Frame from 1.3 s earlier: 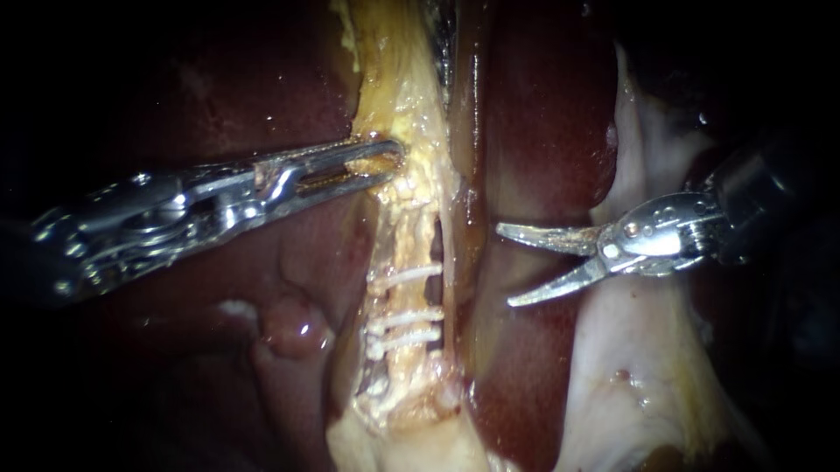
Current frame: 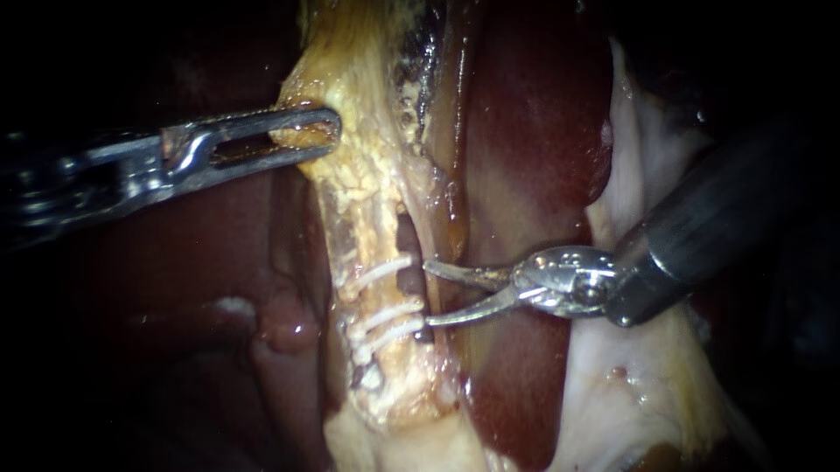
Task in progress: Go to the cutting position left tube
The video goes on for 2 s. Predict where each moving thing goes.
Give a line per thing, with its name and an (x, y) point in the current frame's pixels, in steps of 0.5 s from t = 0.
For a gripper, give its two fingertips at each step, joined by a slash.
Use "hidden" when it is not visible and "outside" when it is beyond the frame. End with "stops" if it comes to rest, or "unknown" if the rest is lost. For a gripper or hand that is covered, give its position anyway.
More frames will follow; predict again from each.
right gripper: (425, 265)/(427, 323) (397, 274)/(394, 326) (382, 284)/(381, 336) (359, 294)/(358, 347) (328, 307)/(334, 358)

